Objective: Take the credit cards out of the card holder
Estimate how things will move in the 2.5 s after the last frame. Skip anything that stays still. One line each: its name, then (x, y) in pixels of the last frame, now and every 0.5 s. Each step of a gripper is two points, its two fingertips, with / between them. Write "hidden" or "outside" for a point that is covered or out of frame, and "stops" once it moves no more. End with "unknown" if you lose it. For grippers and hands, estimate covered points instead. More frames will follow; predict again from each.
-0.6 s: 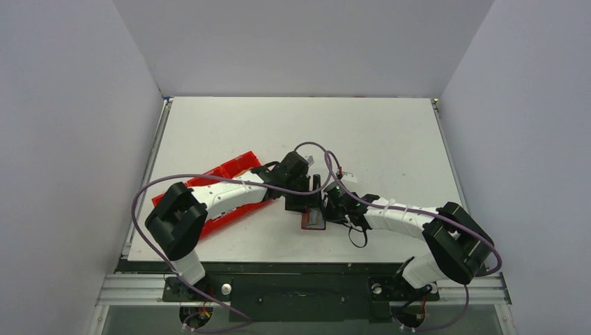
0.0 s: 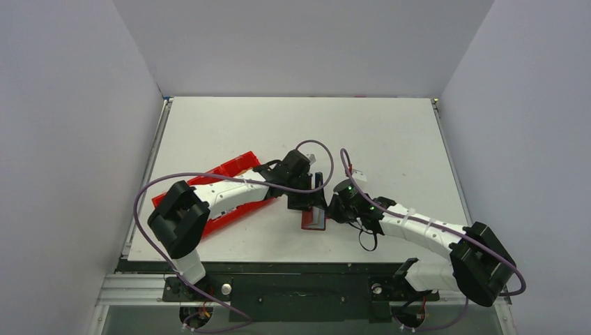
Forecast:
robot's left gripper: (311, 210)/(326, 208) (315, 211)/(331, 210) (316, 214)/(331, 212) (310, 194)/(326, 192) (275, 161)/(291, 158) (261, 156)/(278, 153)
robot's right gripper: (326, 212)/(329, 213) (336, 209)/(340, 210) (340, 209)/(344, 210) (335, 196)/(346, 201) (329, 168)/(345, 174) (329, 158)/(347, 165)

